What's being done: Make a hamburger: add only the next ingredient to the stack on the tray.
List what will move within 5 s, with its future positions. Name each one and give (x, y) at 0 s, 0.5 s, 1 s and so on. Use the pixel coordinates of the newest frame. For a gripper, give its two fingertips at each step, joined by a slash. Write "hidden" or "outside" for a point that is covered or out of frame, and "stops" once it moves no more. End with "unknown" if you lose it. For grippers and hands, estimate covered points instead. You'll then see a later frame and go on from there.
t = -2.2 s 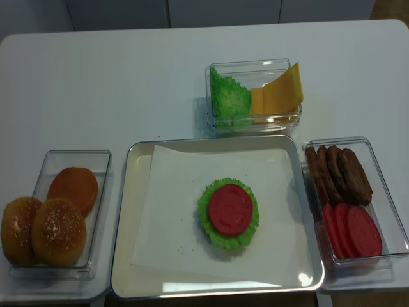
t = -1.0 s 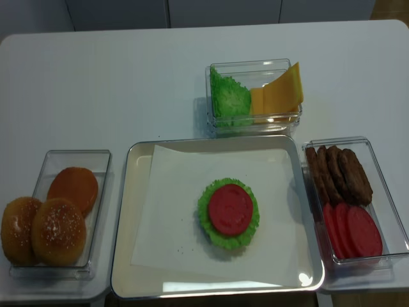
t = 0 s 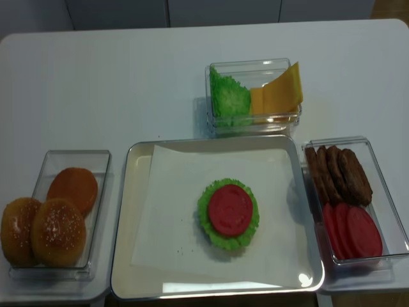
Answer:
brown meat patty: (317, 175) (317, 175) (317, 175) (317, 175) (317, 175) (317, 175) (317, 175) (318, 175) (318, 175) (321, 172) (327, 163)
black robot gripper: outside (397, 150)/(407, 146) (328, 141)/(356, 135) (312, 166)/(333, 161) (306, 174)/(326, 170) (307, 174)/(323, 171) (310, 174)/(322, 171) (311, 173)/(321, 171) (312, 173)/(321, 171) (317, 167)/(326, 166) (326, 155)/(335, 153)

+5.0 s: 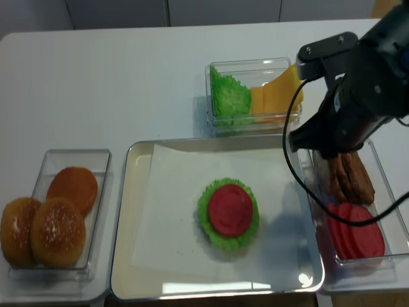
brown meat patty: (325, 166) (333, 135) (305, 130) hidden hidden hidden hidden hidden hidden hidden hidden
black robot gripper: (325, 158)/(334, 157) (334, 128)/(344, 126) (289, 143)/(299, 139) (232, 183)/(240, 178) (224, 198)/(231, 192) (222, 204)/(229, 197) (220, 206)/(227, 200) (219, 208)/(226, 202) (219, 208)/(227, 201) (217, 210)/(229, 199) (211, 217)/(235, 195)

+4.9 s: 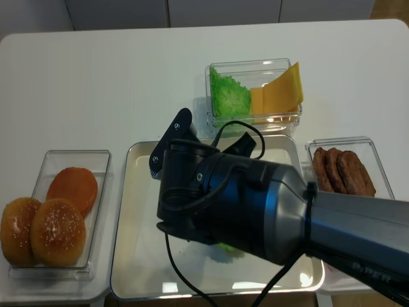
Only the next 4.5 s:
black robot gripper: (212, 215)/(235, 194) (209, 227)/(236, 203) (207, 241)/(236, 213) (227, 215)/(255, 190) (303, 160)/(334, 151) (345, 130)/(378, 129) outside outside outside outside

